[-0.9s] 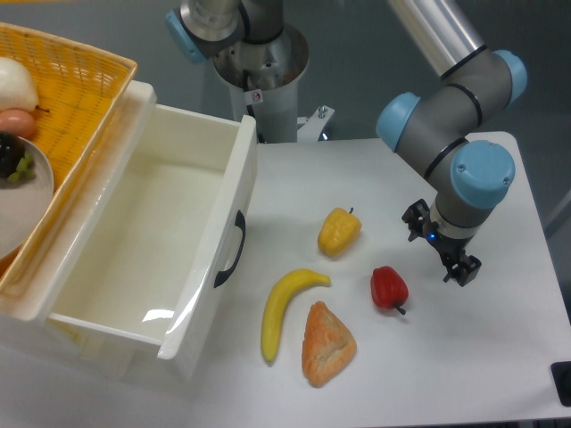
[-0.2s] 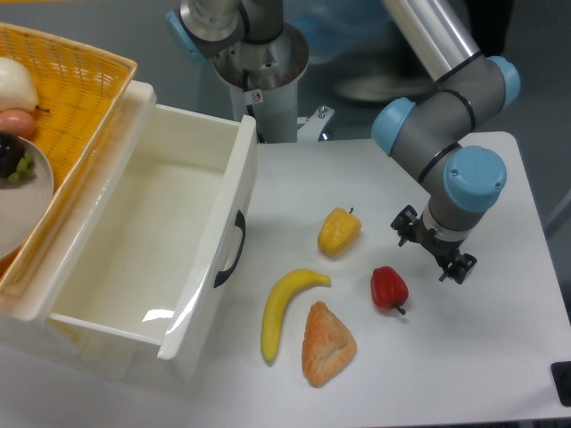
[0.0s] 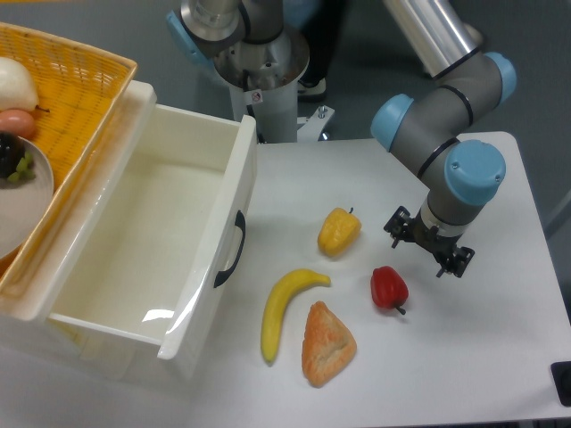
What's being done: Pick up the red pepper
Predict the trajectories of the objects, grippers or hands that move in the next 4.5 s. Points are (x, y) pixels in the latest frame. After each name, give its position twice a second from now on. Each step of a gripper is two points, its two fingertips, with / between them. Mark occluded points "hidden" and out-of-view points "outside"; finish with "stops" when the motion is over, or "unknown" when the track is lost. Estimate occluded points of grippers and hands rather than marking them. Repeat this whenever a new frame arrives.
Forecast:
red bell pepper: (389, 288) (389, 288) (389, 288) (389, 288) (390, 289) (391, 290) (395, 292) (409, 288) (420, 275) (428, 259)
gripper: (440, 271)/(400, 243) (433, 272)/(387, 261) (425, 278)/(381, 277) (417, 287)/(374, 289) (414, 288)/(372, 290) (406, 289)/(377, 291) (398, 293)/(388, 293) (412, 290)/(405, 289) (422, 275)/(419, 273) (435, 256)/(432, 254)

